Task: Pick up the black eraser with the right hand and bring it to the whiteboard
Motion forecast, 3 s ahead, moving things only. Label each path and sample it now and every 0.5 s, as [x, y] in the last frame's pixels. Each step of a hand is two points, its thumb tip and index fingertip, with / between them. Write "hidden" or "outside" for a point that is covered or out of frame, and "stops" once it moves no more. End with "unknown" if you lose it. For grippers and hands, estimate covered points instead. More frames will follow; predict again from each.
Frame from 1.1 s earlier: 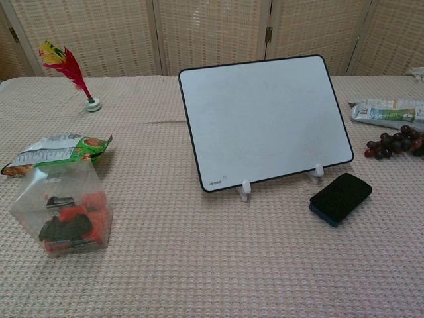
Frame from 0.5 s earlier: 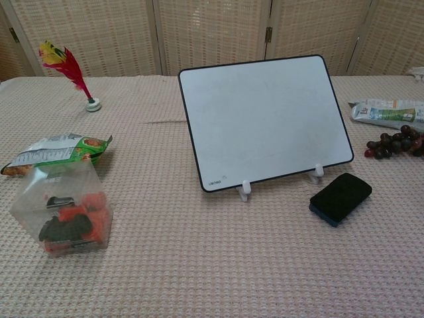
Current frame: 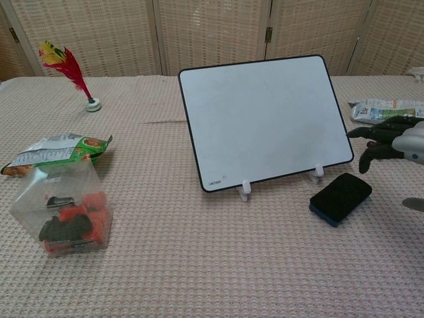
black eraser: [341, 199] [341, 199] [341, 200] [341, 196] [333, 169] [308, 124] [282, 116]
right robot hand: [403, 202]/[362, 172] [371, 205]/[335, 178] [360, 208]/[327, 184] [355, 208]/[325, 185] [344, 183]/[318, 158] [317, 137]/[297, 112] [293, 126]/[268, 91]

